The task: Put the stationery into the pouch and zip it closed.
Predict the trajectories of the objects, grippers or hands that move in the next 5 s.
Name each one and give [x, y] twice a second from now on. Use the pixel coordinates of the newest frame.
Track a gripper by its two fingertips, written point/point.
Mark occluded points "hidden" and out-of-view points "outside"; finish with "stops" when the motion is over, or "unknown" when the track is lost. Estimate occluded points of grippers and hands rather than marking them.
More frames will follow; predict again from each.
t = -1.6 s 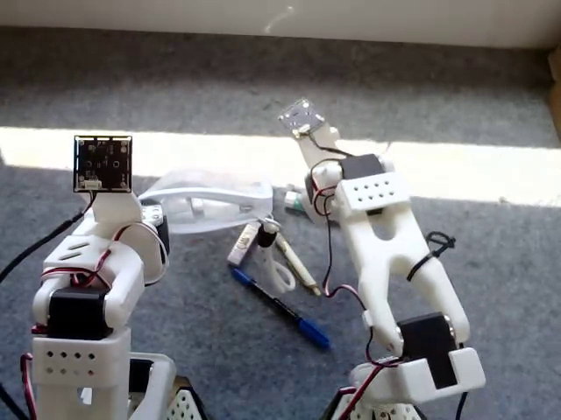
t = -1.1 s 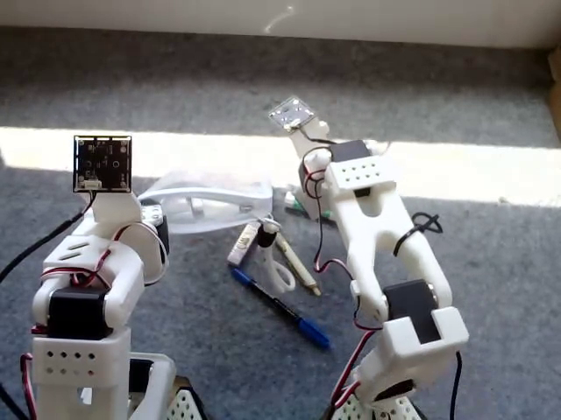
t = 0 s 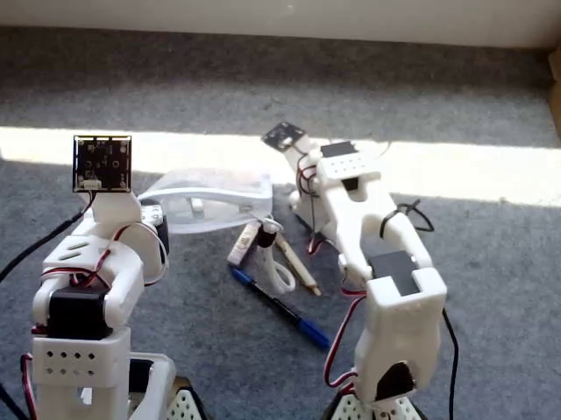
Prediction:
green and white glue stick: [316, 210] [318, 210] [321, 211] [324, 211] [327, 209] [334, 203] [340, 196] [346, 186] [346, 182] [332, 178] [310, 189]
right gripper: [309, 223]/[337, 198] [312, 223]/[335, 201] [315, 223]/[334, 204] [318, 222]/[334, 205] [322, 218]/[337, 205] [327, 212]/[344, 200] [332, 204]/[351, 193] [335, 191]/[356, 184] [333, 183]/[356, 178] [317, 179]/[342, 172] [292, 189]/[318, 181]

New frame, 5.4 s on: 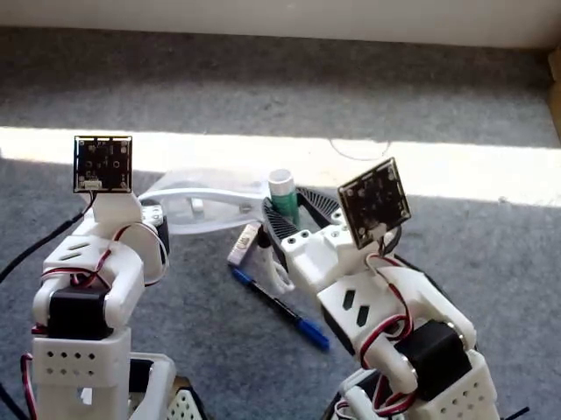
green and white glue stick: [285, 201] [245, 208] [218, 218] [215, 221] [217, 220] [219, 211] [221, 202] [224, 196] [227, 195] [230, 193] [234, 205]
right gripper: [266, 200]/[295, 190] [224, 206]/[255, 192] [198, 217]/[230, 199] [194, 220]/[221, 201] [196, 220]/[218, 200] [200, 210]/[224, 192] [204, 201]/[229, 185] [207, 195]/[232, 179] [208, 193]/[231, 176] [209, 192]/[230, 173] [211, 199]/[242, 171]

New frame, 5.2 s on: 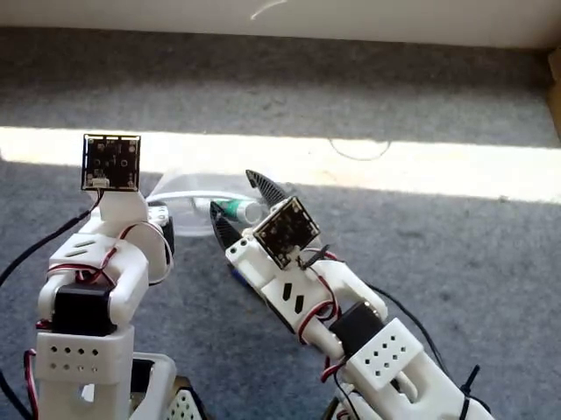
translucent zip pouch: [213, 201] [211, 202] [211, 202] [210, 202] [210, 202] [209, 201] [208, 199] [197, 196] [170, 192] [159, 191] [160, 191]
green and white glue stick: [236, 210] [232, 213] [217, 213] [213, 212] [211, 209] hidden hidden hidden hidden hidden hidden
coiled white cable: hidden hidden hidden hidden hidden hidden hidden [263, 258] [241, 246] [231, 239] [231, 239]
left gripper: [140, 206]/[147, 204] [138, 206]/[145, 204] [137, 206]/[144, 204] [137, 206]/[144, 204] [137, 206]/[144, 204] [136, 205]/[143, 204] [135, 205]/[142, 203] [123, 204]/[130, 203] [97, 204]/[104, 202] [87, 205]/[94, 202] [88, 205]/[95, 202]
right gripper: [212, 202]/[247, 171] [210, 206]/[245, 173] [206, 214]/[241, 177] [213, 222]/[225, 211] [206, 228]/[213, 224] [221, 226]/[234, 216] [243, 221]/[263, 205] [268, 212]/[292, 195] [275, 210]/[302, 196] [268, 220]/[297, 205] [264, 227]/[293, 211]

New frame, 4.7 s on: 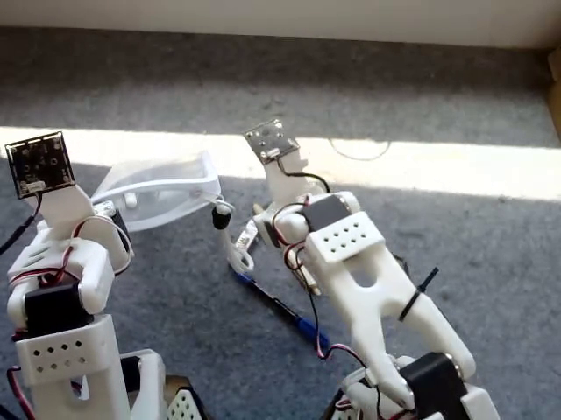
cream pen: [288, 250] [288, 250] [288, 250] [289, 250] [298, 248] hidden hidden hidden [326, 241] [302, 246] [283, 242]
white eraser: [245, 241] [245, 241] [246, 242] [254, 247] [258, 247] stops
right gripper: [266, 225]/[295, 209] [263, 229]/[292, 212] [262, 237]/[289, 219] [264, 242]/[290, 222] [278, 240]/[294, 227] [291, 235]/[304, 225] [302, 230]/[314, 221] [310, 223]/[322, 216] [304, 211]/[317, 205] [282, 210]/[295, 205] [261, 209]/[277, 203]

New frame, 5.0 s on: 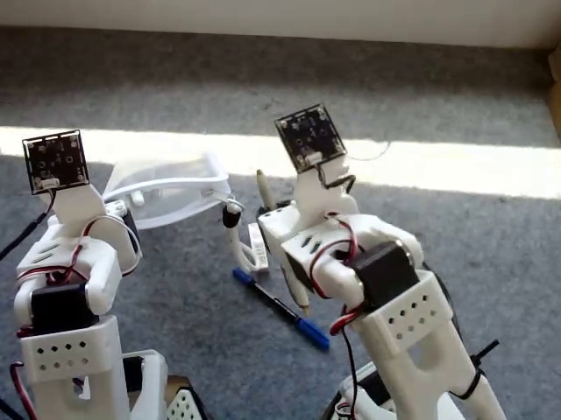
cream pen: [283, 242] [276, 228] [253, 223] [246, 220] [239, 217] [225, 211] [204, 202] [196, 198] [189, 194] [182, 193] [180, 205]
right gripper: [261, 209]/[277, 203] [259, 196]/[274, 190] [240, 202]/[256, 197] [237, 204]/[256, 198] [234, 207]/[256, 198] [220, 203]/[243, 193] [200, 195]/[223, 184] [191, 194]/[211, 183] [182, 192]/[199, 181] [175, 194]/[188, 183] [175, 210]/[187, 198]

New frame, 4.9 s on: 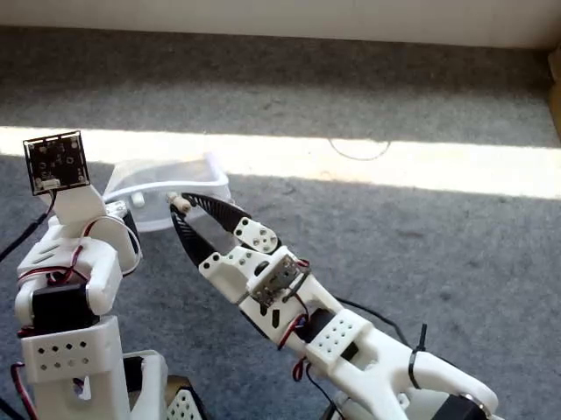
translucent zip pouch: [167, 192] [168, 195] [168, 195] [168, 192] [170, 189] [168, 191] [163, 190] [159, 190] [156, 189] [153, 188] [151, 187]
cream pen: [179, 202] [186, 218] [187, 216] [190, 202] [185, 193] [175, 193] [171, 193] [168, 193] [165, 192] [161, 191] [160, 191]
coiled white cable: hidden hidden hidden hidden hidden [240, 231] [232, 232] [225, 232] [223, 230] [220, 227] [219, 226]
left gripper: [98, 203]/[105, 200] [99, 204]/[106, 201] [99, 204]/[106, 201] [101, 204]/[108, 201] [106, 202]/[113, 200] [100, 203]/[107, 200] [94, 203]/[101, 200] [88, 203]/[95, 201] [84, 204]/[91, 201] [81, 205]/[88, 202] [79, 206]/[86, 202]
right gripper: [172, 206]/[184, 194] [187, 226]/[197, 214] [188, 223]/[200, 212] [189, 211]/[203, 196] [188, 210]/[211, 184] [205, 213]/[231, 184] [240, 206]/[268, 183] [267, 203]/[297, 186] [260, 220]/[289, 203] [252, 237]/[282, 221] [248, 248]/[277, 231]

